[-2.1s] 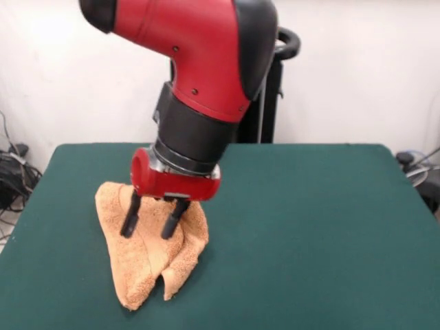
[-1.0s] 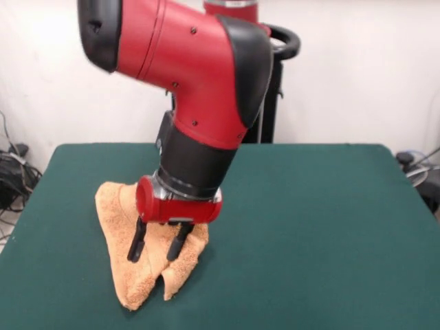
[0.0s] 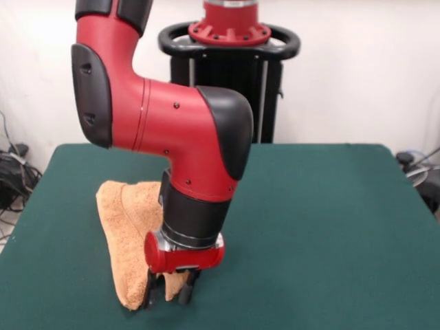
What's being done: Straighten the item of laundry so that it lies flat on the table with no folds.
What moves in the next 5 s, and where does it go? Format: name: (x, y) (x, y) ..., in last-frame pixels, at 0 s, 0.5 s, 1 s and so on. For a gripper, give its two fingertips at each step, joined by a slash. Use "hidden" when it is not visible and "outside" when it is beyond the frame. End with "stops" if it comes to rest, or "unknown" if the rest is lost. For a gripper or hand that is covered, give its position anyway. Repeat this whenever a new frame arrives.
gripper: (184, 302)/(160, 306) (189, 308)/(165, 313) (189, 308)/(165, 313) (187, 312)/(162, 316) (187, 312)/(161, 316) (188, 312)/(162, 317) (188, 312)/(162, 317) (209, 286)/(184, 290) (187, 196)/(158, 198) (145, 168)/(112, 169) (152, 175)/(120, 178)

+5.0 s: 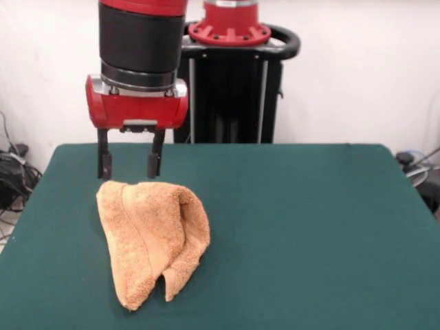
gripper: (152, 175)/(120, 178) (160, 204)/(130, 208) (161, 214)/(131, 219) (170, 233)/(143, 239) (188, 261)/(163, 268) (192, 268)/(168, 275) (184, 270)/(159, 278) (186, 271)/(161, 278) (208, 273)/(184, 281) (199, 272)/(173, 280) (162, 268)/(134, 274)

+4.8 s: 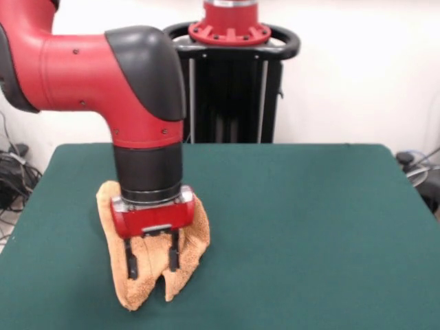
gripper: (178, 269)/(151, 276) (147, 274)/(118, 280) (120, 284)/(89, 290) (122, 293)/(93, 299) (133, 299)/(104, 305) (130, 312)/(100, 318) (140, 321)/(110, 328) (170, 303)/(145, 311) (154, 280)/(130, 287) (127, 279)/(101, 285) (110, 275)/(84, 281)

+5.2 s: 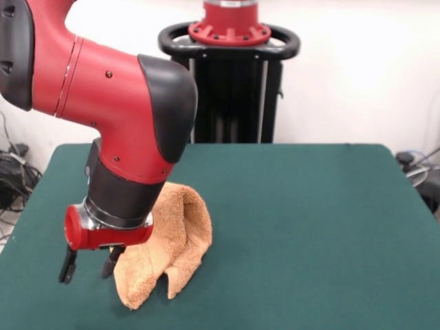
gripper: (104, 275)/(78, 280) (92, 284)/(66, 289) (93, 287)/(69, 292) (85, 273)/(59, 277) (75, 262)/(46, 264) (67, 259)/(37, 261) (76, 261)/(46, 263) (96, 259)/(68, 262) (126, 249)/(100, 253) (138, 239)/(113, 243) (142, 239)/(118, 243)

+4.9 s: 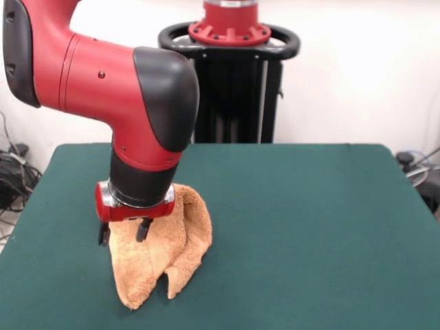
orange towel: (152, 234) (152, 234) (153, 236) (153, 236) (152, 237) (152, 238) (152, 238) (163, 233) (168, 231) stops
gripper: (141, 239)/(116, 243) (150, 248)/(127, 253) (152, 253)/(129, 258) (151, 254)/(128, 258) (149, 256)/(132, 260) (141, 259)/(141, 259) (142, 259)/(142, 259) (154, 247)/(154, 247) (178, 202)/(178, 202) (147, 118)/(147, 118) (127, 132)/(124, 132)

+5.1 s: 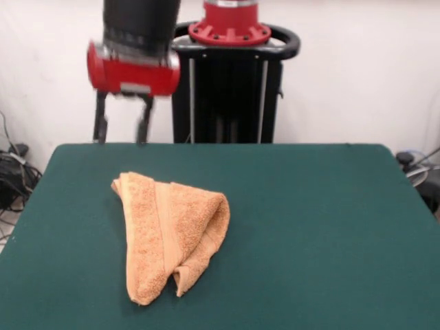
gripper: (131, 143)/(123, 143) (163, 191)/(139, 194) (184, 209)/(162, 214) (192, 224)/(171, 230) (182, 222)/(160, 229) (156, 235)/(131, 242) (150, 283)/(122, 289) (171, 303)/(145, 311) (168, 312)/(142, 320) stops

